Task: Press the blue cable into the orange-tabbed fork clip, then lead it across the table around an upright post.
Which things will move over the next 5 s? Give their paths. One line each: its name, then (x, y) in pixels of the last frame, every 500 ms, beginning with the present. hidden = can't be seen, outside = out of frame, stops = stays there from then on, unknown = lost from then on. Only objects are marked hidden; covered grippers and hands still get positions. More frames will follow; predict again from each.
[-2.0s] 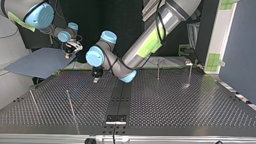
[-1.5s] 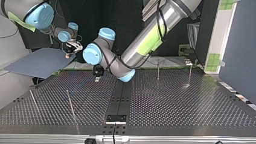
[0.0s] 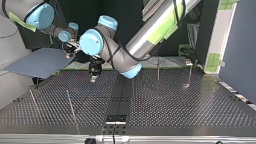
blue cable: (106, 77) (106, 79) (106, 81) stops
robot's left gripper: (93, 78) (79, 78) (77, 79) (70, 88) (68, 91) (71, 88) (72, 87) (73, 85) (78, 85) stops

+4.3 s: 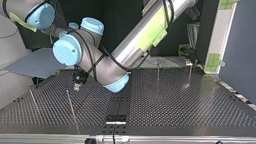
robot's left gripper: (78, 85) (78, 85) (81, 88) (87, 95) (89, 97) (92, 97) (97, 94) (99, 85) (103, 76) (113, 70) (123, 64)

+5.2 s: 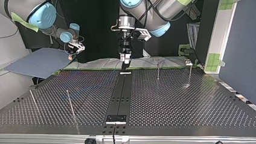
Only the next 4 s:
robot's left gripper: (124, 61) (129, 53) (135, 44) (140, 36) (141, 30) stops

